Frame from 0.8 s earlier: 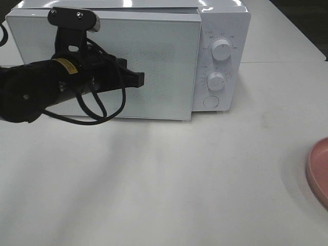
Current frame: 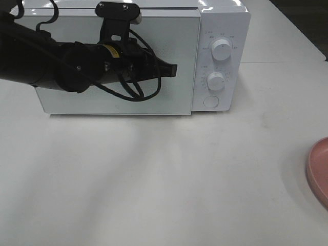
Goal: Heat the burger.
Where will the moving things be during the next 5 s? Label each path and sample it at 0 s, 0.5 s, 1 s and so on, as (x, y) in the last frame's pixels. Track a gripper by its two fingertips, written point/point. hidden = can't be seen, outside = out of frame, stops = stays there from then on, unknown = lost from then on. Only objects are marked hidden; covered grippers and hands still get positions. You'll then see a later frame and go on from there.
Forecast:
black robot gripper: (176, 71)/(175, 69) (185, 70)/(183, 67) (178, 84)/(175, 81) (165, 103)/(161, 100) outside outside outside outside outside outside outside

